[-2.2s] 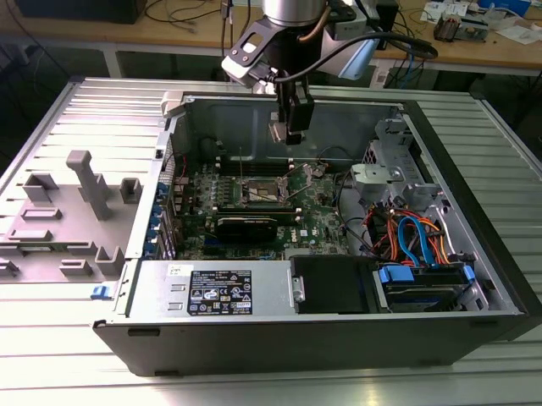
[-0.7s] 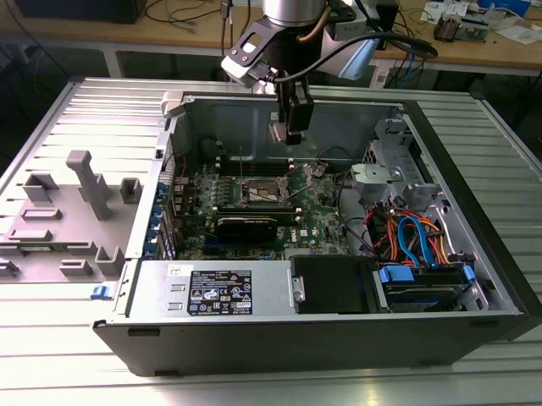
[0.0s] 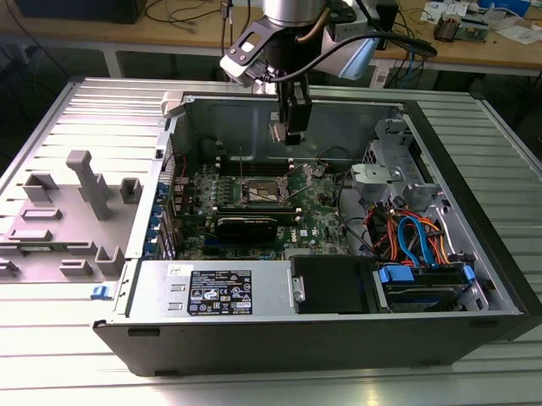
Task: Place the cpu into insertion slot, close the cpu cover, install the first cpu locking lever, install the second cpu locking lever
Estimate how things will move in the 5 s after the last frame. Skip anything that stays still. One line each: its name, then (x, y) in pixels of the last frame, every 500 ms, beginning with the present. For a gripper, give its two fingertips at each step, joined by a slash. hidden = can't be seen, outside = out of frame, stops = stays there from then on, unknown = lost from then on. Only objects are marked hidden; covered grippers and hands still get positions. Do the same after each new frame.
silver CPU chip: (283, 131) (283, 132) (282, 134) (281, 136) (281, 137) (280, 140) (279, 143) (277, 146) (274, 149) (272, 152) (270, 154)
gripper: (291, 143)/(286, 125) (291, 144)/(287, 126) (288, 146)/(285, 129) (287, 148)/(285, 130) (287, 148)/(285, 130) (287, 149)/(285, 131) (285, 154)/(283, 137) (278, 159)/(276, 141) (276, 164)/(274, 146) stops

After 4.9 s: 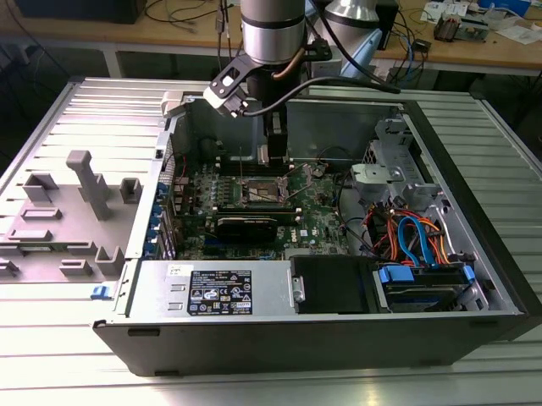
silver CPU chip: (270, 154) (270, 154) (270, 156) (269, 161) (268, 164) stops
gripper: (276, 165)/(274, 147) (276, 165)/(274, 147) (276, 166)/(274, 148) (275, 170)/(273, 153) (273, 175)/(272, 158) stops

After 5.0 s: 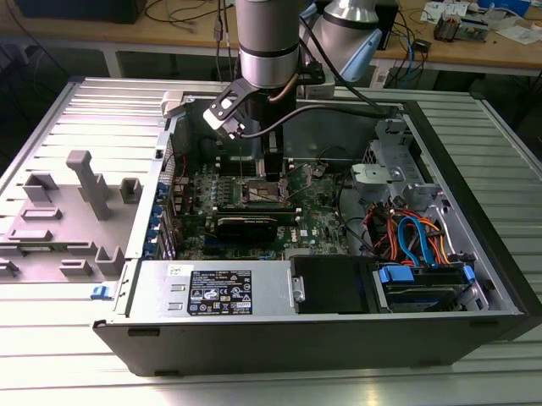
silver CPU chip: (267, 168) (267, 169) (267, 169) (266, 172) (263, 175) (263, 178) (263, 181) (262, 185) stops
gripper: (273, 179)/(271, 162) (273, 179)/(271, 162) (273, 180)/(271, 162) (271, 184)/(270, 167) (268, 187)/(267, 170) (268, 190)/(265, 172) (267, 191)/(265, 174) (266, 194)/(264, 177) (265, 199)/(264, 182) stops

